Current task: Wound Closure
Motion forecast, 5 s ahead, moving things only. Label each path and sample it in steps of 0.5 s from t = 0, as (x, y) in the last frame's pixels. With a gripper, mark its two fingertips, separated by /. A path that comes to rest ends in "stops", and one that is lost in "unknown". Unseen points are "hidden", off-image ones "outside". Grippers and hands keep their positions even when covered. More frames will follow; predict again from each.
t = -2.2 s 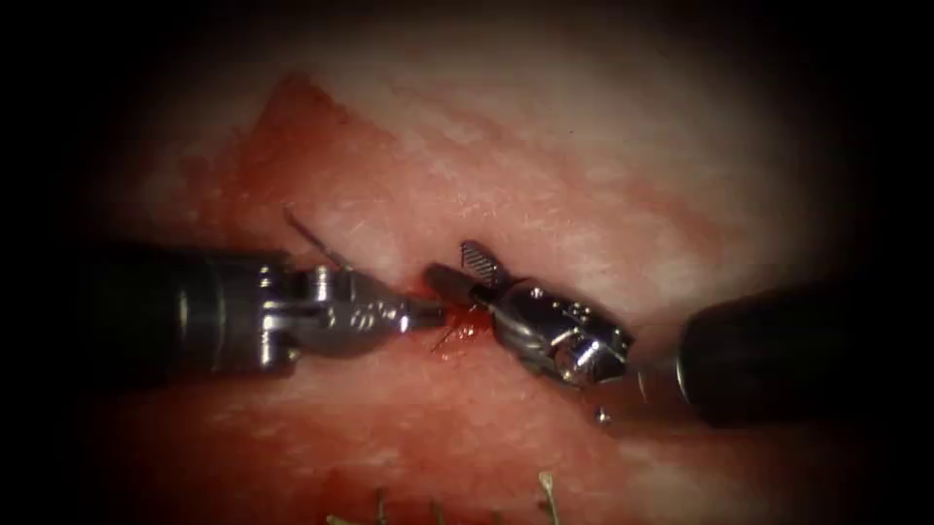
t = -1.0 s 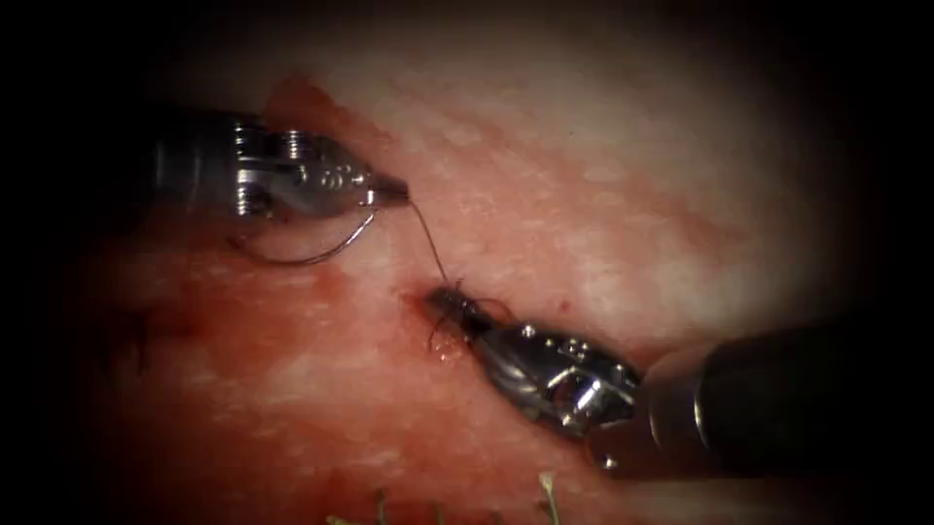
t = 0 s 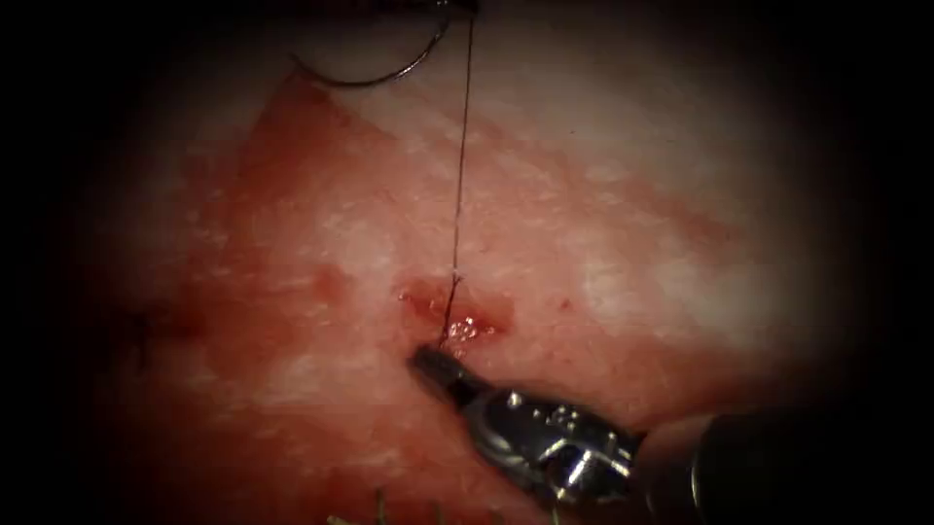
curved suture needle: (371, 61) (374, 36) (386, 27) (399, 18) (406, 12) (336, 50) (285, 164) (257, 239) (249, 259) (272, 300) (298, 352)
black suture thread: (458, 187) (452, 190) (452, 198) (452, 207) (452, 214) (454, 221) (450, 248) (437, 278) (429, 295) (428, 305) (433, 313)
left gripper: (476, 3)/(473, 12) outside outside outside outside (390, 34)/(385, 44) (374, 125)/(371, 137) (363, 258)/(362, 272) (376, 314)/(376, 327) (393, 316)/(393, 329) (393, 295)/(393, 307)
right gripper: (412, 357)/(420, 349) (394, 379)/(403, 369) (389, 401)/(398, 390) (384, 423)/(393, 412) (378, 441)/(389, 429) (390, 455)/(432, 415) (405, 418)/(446, 373) (410, 328)/(424, 305) (384, 268)/(391, 254) (345, 246)/(349, 234) (351, 297)/(351, 287)

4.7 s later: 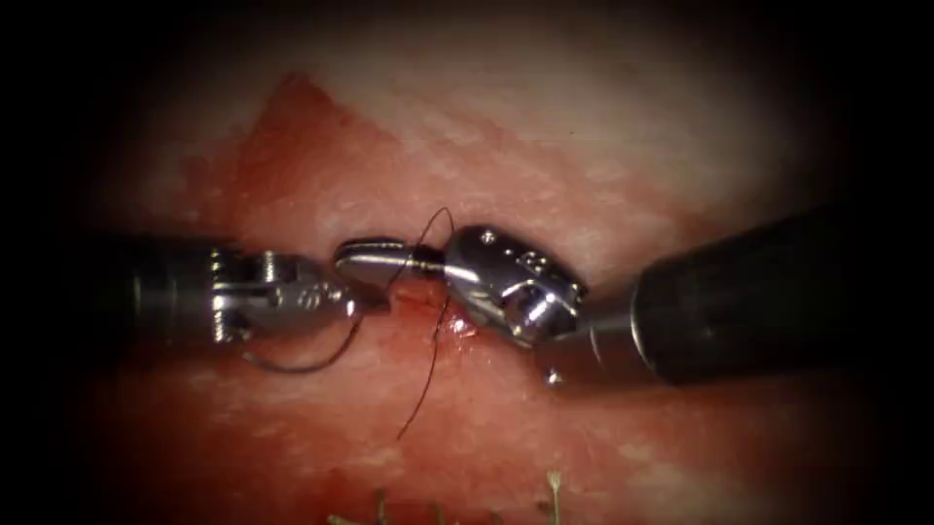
curved suture needle: (302, 351) (295, 353) (298, 346) (287, 359) (291, 343) (289, 335) (279, 333) (256, 285) (321, 300) (315, 360) (228, 410)
black suture thread: (428, 309) (436, 315) (433, 318) (432, 328) (434, 339) (435, 342) (436, 339) (443, 328) (445, 323) (427, 350) (401, 370)
left gripper: (390, 299)/(390, 311) (395, 293)/(395, 305) (390, 299)/(390, 311) (387, 295)/(387, 308) (388, 306)/(388, 317) (386, 309)/(386, 321) (381, 314)/(381, 325) (376, 344)/(376, 355) (368, 399)/(368, 411) (330, 445)/(330, 456) outside
right gripper: (336, 260)/(339, 248) (362, 322)/(359, 314) (384, 346)/(376, 334) (378, 397)/(368, 384) (416, 437)/(371, 385) (422, 450)/(377, 408) (410, 437)/(401, 430) (422, 407)/(414, 398) (433, 351)/(426, 339) (445, 308)/(439, 296) (465, 287)/(458, 274)

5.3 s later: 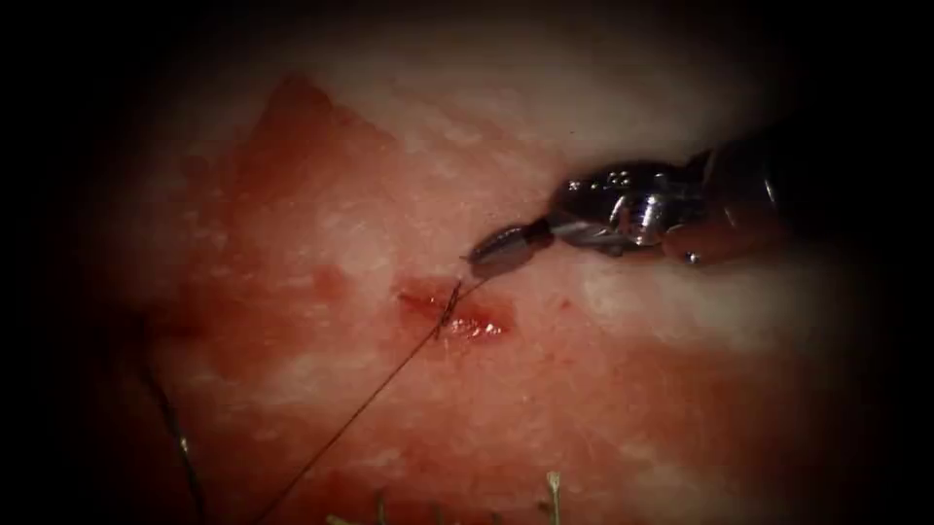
curved suture needle: (175, 440) (161, 461) hidden hidden hidden (185, 362) (243, 268) (302, 217) (346, 213) (362, 194) (372, 197)
black suture thread: (385, 382) (394, 378) (402, 371) (403, 367) (412, 356) (423, 344) (458, 315) (487, 302) (490, 302) (475, 292) (473, 294)
left gripper: outside outside outside outside outside (264, 435)/(264, 452) (369, 309)/(369, 325) (455, 237)/(455, 253) (483, 247)/(483, 260) (468, 257)/(468, 269) (452, 270)/(452, 282)
right gripper: (477, 274)/(470, 261) (468, 264)/(463, 251) (475, 251)/(469, 237) (477, 243)/(471, 229) (494, 257)/(493, 222) (515, 276)/(521, 214) (513, 301)/(518, 270) (492, 318)/(497, 304) (460, 315)/(466, 302) (447, 309)/(456, 292) (423, 308)/(441, 280)

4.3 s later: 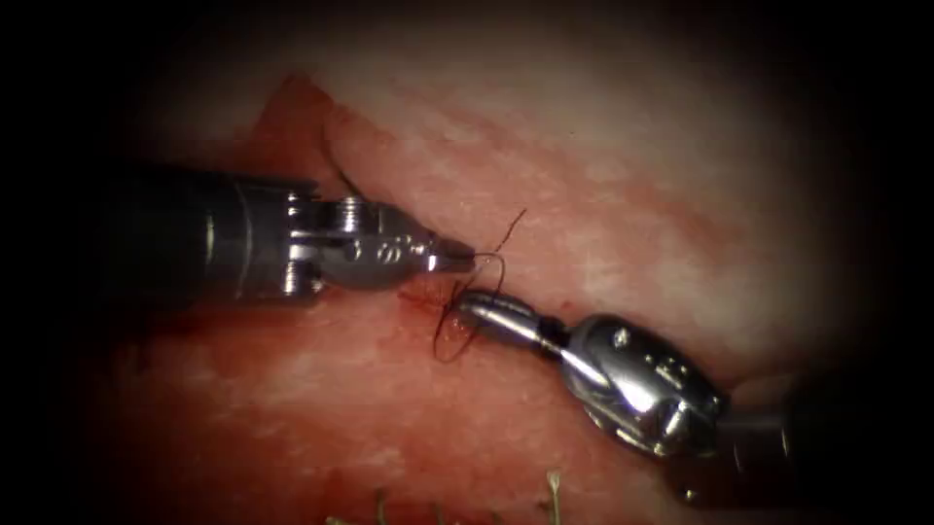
curved suture needle: (358, 193) (368, 196) (379, 199) (381, 203) (375, 209) (369, 201) (369, 198) (370, 197) (350, 165) (316, 113) (350, 122)
black suture thread: (476, 292) (474, 293) (471, 295) (471, 295) (481, 298) (484, 291) (484, 287) (483, 285) (471, 280) (452, 271) (445, 241)
left gripper: (474, 252)/(474, 264) (459, 265)/(459, 277) (443, 278)/(443, 290) (433, 294)/(433, 305) (436, 301)/(436, 313) (450, 284)/(450, 296) (457, 277)/(457, 290) (460, 274)/(460, 287) (447, 239)/(446, 251) (424, 183)/(421, 194) (439, 93)/(436, 106)
right gripper: (457, 309)/(463, 296) (433, 308)/(447, 285) (409, 307)/(431, 274) (401, 298)/(434, 254) (432, 281)/(461, 260) (465, 270)/(489, 260) (473, 253)/(502, 246) (476, 235)/(510, 229) (465, 243)/(493, 237) (443, 269)/(458, 262) (429, 314)/(441, 305)

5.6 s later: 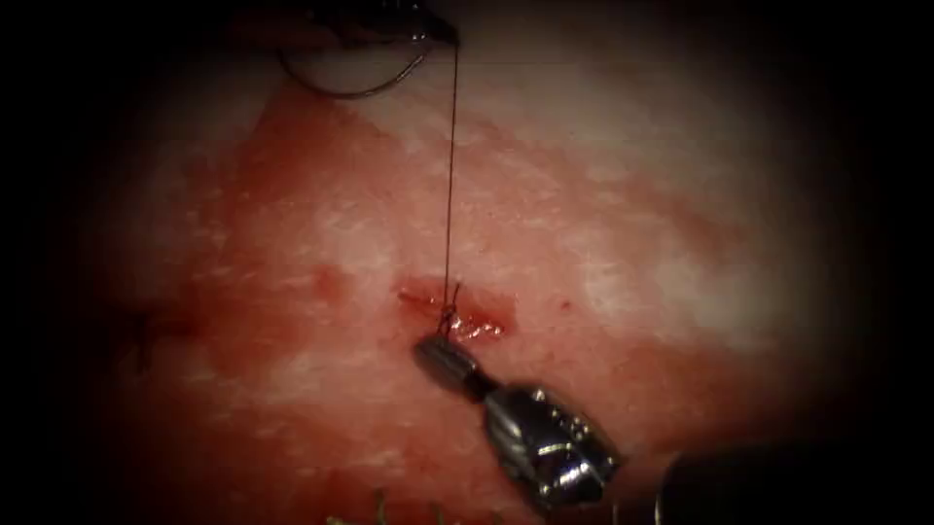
curved suture needle: (352, 77) (387, 48) (414, 26) (418, 24) (377, 39) (317, 45) (271, 48) (257, 62) (262, 80) (263, 92) (262, 95)
black suture thread: (450, 211) (456, 207) (459, 208) (457, 211) (448, 216) (439, 224) (429, 222) (425, 220) (425, 225) (425, 232) (453, 197)
left gripper: (458, 32)/(455, 44) (474, 18)/(470, 30) (485, 12)/(481, 24) (487, 11)/(482, 23) (465, 4)/(461, 13) (430, 3)/(426, 12) outside (379, 0)/(376, 7) (384, 7)/(381, 18) (386, 19)/(383, 33) (385, 21)/(382, 35)
right gripper: (416, 349)/(428, 338) (421, 351)/(432, 342) (419, 362)/(429, 353) (413, 374)/(423, 364) (392, 399)/(428, 361) (415, 392)/(466, 331) (422, 339)/(472, 278) (390, 302)/(440, 241) (363, 290)/(411, 227) (349, 280)/(394, 216) (364, 267)/(405, 206)

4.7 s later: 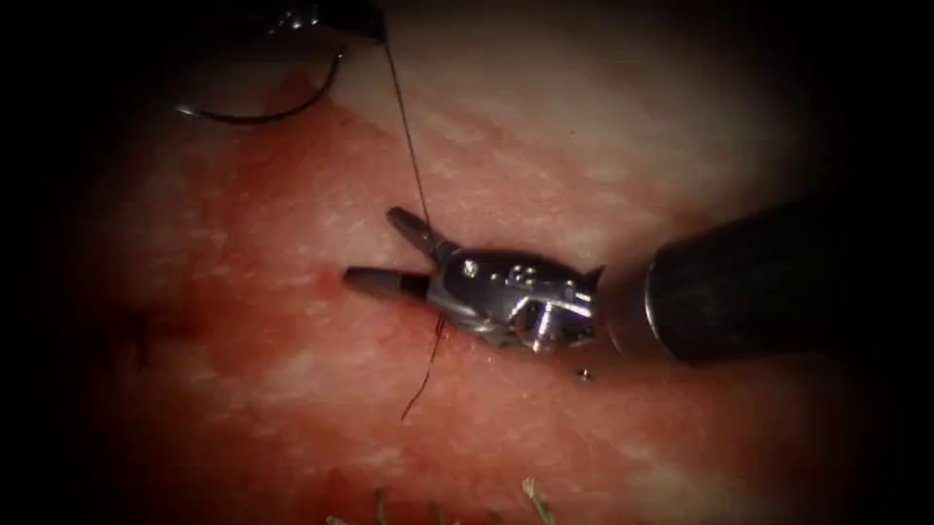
curved suture needle: (263, 96) (262, 94) (343, 118) (405, 148) (408, 157) stops
black suture thread: (425, 235) (473, 171) (587, 180) (644, 149) (634, 112) (626, 109) stops
left gripper: (385, 23)/(382, 38) (384, 19)/(381, 34) (470, 52)/(468, 65) (516, 80)/(525, 136) (432, 28)/(478, 123) (372, 156)/(402, 299) (372, 335)/(403, 440) (385, 379)/(406, 442) (399, 390)/(405, 415) (401, 387)/(401, 397) (396, 375)/(396, 385)
right gripper: (344, 276)/(390, 211) (377, 261)/(416, 203) (567, 260)/(607, 200) (721, 260)/(763, 201) (740, 263)/(781, 203) (717, 277)/(762, 211) (652, 307)/(706, 233) (605, 321)/(662, 245) (566, 331)/(624, 253) (505, 345)/(559, 264) (431, 361)/(476, 277)

